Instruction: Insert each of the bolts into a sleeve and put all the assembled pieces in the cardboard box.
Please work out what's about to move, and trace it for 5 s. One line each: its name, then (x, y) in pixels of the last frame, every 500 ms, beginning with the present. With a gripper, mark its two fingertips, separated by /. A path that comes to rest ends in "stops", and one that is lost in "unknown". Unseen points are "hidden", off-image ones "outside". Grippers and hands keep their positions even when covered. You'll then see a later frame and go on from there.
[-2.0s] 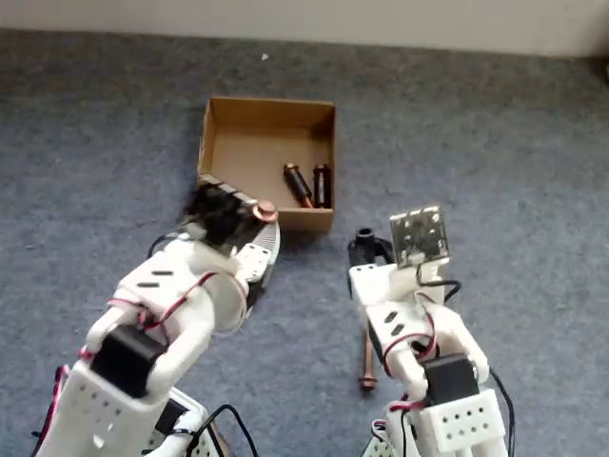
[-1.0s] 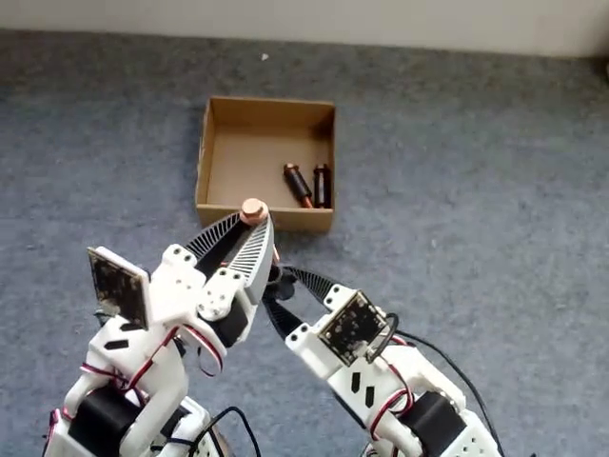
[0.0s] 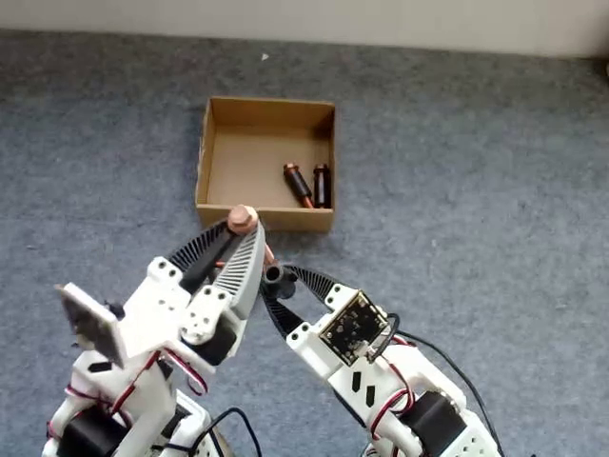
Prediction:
copper bolt: (256, 241) (267, 250) (277, 257) (301, 258) (317, 252) (319, 237) (295, 188) (292, 171) (288, 190) hidden hidden
black sleeve: (280, 283) (283, 284) (290, 277) (306, 266) (316, 253) (319, 237) (294, 190) (290, 169) (281, 190) hidden hidden
left gripper: (233, 222)/(259, 223) (248, 229)/(272, 233) (258, 236)/(282, 242) (253, 238)/(280, 248) (226, 246)/(253, 255) (166, 263)/(189, 264) (143, 269)/(164, 268) (142, 269)/(163, 268) (142, 269)/(163, 268) (129, 270)/(150, 268) (127, 270)/(147, 268)
right gripper: (263, 291)/(285, 267) (266, 295)/(285, 268) (276, 288)/(294, 261) (290, 271)/(312, 248) (299, 254)/(324, 236) (303, 238)/(327, 223) (285, 193)/(305, 183) (281, 173)/(301, 164) (284, 184)/(317, 170) (288, 214)/(322, 208) (260, 251)/(296, 252)

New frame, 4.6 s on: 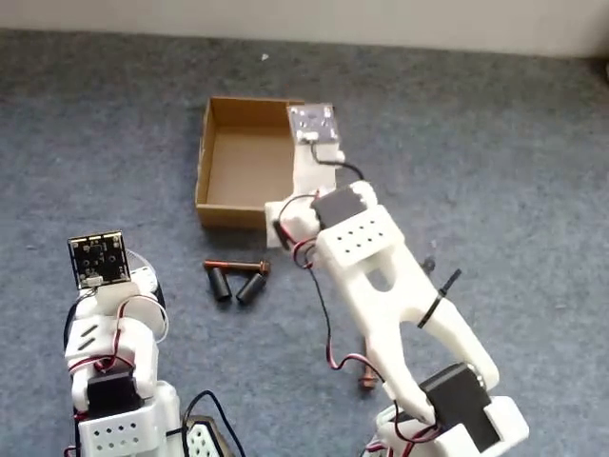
left gripper: (127, 270)/(147, 268) (127, 270)/(147, 268) (126, 270)/(147, 268) (126, 270)/(147, 268) (126, 270)/(147, 268) (127, 270)/(147, 268) (147, 262)/(169, 261) (179, 261)/(195, 267) (213, 261)/(221, 277) (240, 258)/(244, 281) (249, 260)/(250, 276)
right gripper: (289, 220)/(324, 215) (253, 259)/(290, 261) (230, 283)/(268, 288) (226, 284)/(265, 287) (232, 283)/(258, 285) (247, 280)/(269, 281) (343, 268)/(365, 270) (383, 261)/(403, 265) (403, 255)/(423, 263) (410, 255)/(429, 264) (410, 255)/(429, 264)

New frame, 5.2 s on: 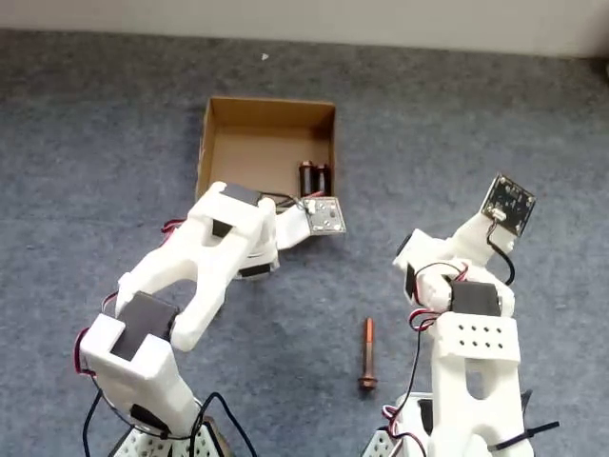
copper bolt: hidden hidden hidden (243, 214) (258, 233) (259, 231) (260, 231) (273, 242) (287, 253) (321, 234) (312, 174)
black sleeve: hidden hidden hidden (327, 239) (278, 252) (268, 266) (265, 268) (275, 260) (286, 253) (320, 233) (311, 174)
left gripper: (250, 263)/(251, 273) (239, 233)/(247, 241) (228, 203)/(243, 209) (226, 193)/(247, 196) (238, 211)/(263, 213) (239, 210)/(264, 213) (241, 210)/(265, 212) (246, 223)/(273, 229) (251, 235)/(280, 246) (191, 243)/(218, 248) (153, 255)/(179, 257)
right gripper: (410, 255)/(429, 264) (380, 246)/(401, 249) (351, 238)/(374, 235) (314, 241)/(337, 230) (265, 262)/(286, 239) (256, 276)/(275, 250) (253, 279)/(271, 251) (265, 270)/(283, 244) (276, 261)/(295, 237) (305, 234)/(330, 221) (295, 171)/(321, 161)

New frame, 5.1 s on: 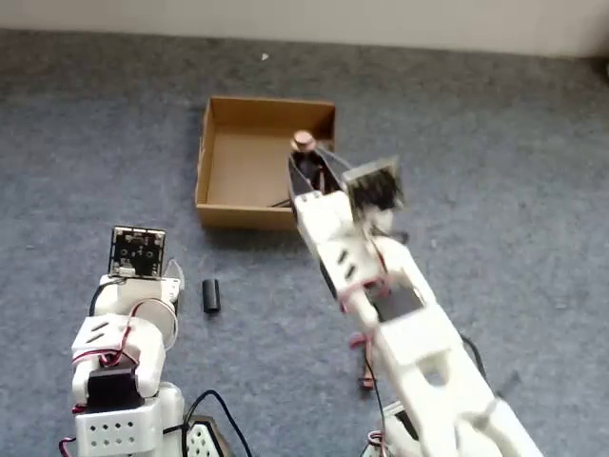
copper bolt: (308, 160) (295, 159) (283, 159) stops
black sleeve: (307, 160) (296, 161) (285, 162) stops
copper bolt: (368, 355) (368, 355) (368, 355) (368, 355) (368, 355) (360, 341) hidden hidden (299, 307) (299, 307) hidden
left gripper: (147, 257)/(173, 259) (147, 258)/(172, 261) (146, 260)/(171, 263) (146, 260)/(171, 263) (146, 260)/(171, 263) (146, 260)/(171, 263) (142, 260)/(168, 263) (138, 260)/(163, 262) (129, 261)/(156, 263) (106, 261)/(132, 259) (96, 262)/(122, 260)
right gripper: (290, 157)/(317, 147) (285, 159)/(301, 152) (281, 162)/(285, 158) (341, 291)/(372, 287) (354, 343)/(379, 340) (353, 338)/(366, 336) (327, 321)/(331, 312) (307, 312)/(305, 299) (296, 311)/(304, 288) (241, 285)/(267, 270) (201, 291)/(233, 283)

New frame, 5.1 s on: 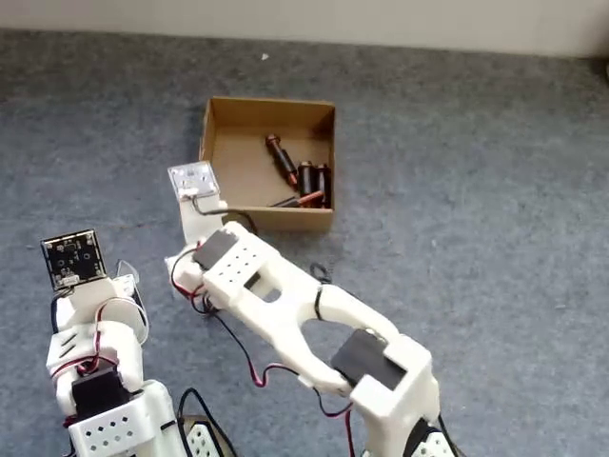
copper bolt: hidden hidden (299, 307) (299, 307) (299, 307) (299, 307) (299, 307) hidden hidden hidden (271, 229)
black sleeve: (211, 296) hidden (266, 268) hidden hidden hidden hidden hidden hidden hidden (354, 249)
left gripper: (94, 263)/(121, 260) (94, 263)/(121, 260) (96, 263)/(122, 260) (100, 261)/(126, 258) (150, 243)/(178, 244) (240, 279)/(258, 299) (287, 289)/(298, 313) (305, 294)/(311, 311) (304, 280)/(310, 292) (284, 237)/(298, 247) (258, 210)/(279, 217)
right gripper: (193, 294)/(226, 287) (201, 296)/(222, 292) (240, 274)/(261, 270) (324, 260)/(346, 259) (388, 261)/(408, 267) (410, 261)/(429, 269) (422, 261)/(441, 271) (427, 262)/(446, 271) (428, 262)/(447, 271) (402, 259)/(422, 264) (341, 248)/(364, 239)

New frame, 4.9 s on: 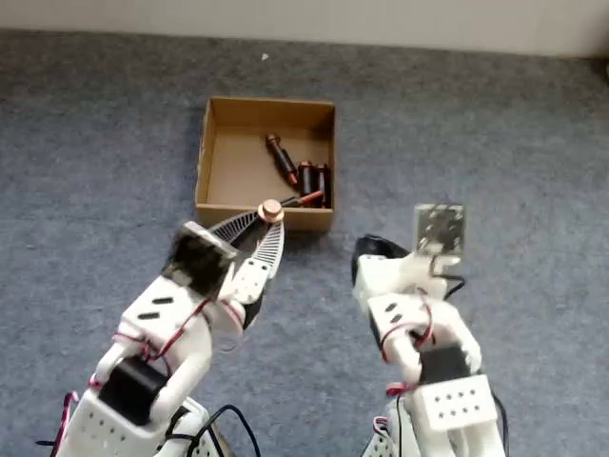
copper bolt: (272, 231) (265, 222) (266, 224) (266, 226) (266, 227) (270, 230) (279, 238) (296, 247) (350, 245) (363, 245) (363, 246)
black sleeve: (369, 248) (294, 253) (289, 255) (284, 257) (282, 258) (283, 259) (283, 258) (295, 248) (349, 244) (362, 245) (362, 246)
left gripper: (262, 212)/(282, 220) (245, 201)/(270, 204) (245, 203)/(270, 206) (245, 205)/(269, 208) (245, 206)/(269, 208) (250, 208)/(274, 212) (261, 216)/(284, 221) (268, 228)/(300, 241) (243, 221)/(258, 224) (199, 256)/(210, 258) (190, 264)/(202, 267)
right gripper: (357, 247)/(380, 240) (280, 256)/(303, 236) (275, 260)/(297, 238) (271, 265)/(291, 239) (269, 267)/(289, 240) (269, 268)/(289, 241) (271, 267)/(291, 239) (281, 253)/(304, 227) (335, 238)/(359, 225) (346, 237)/(372, 226) (346, 237)/(372, 227)

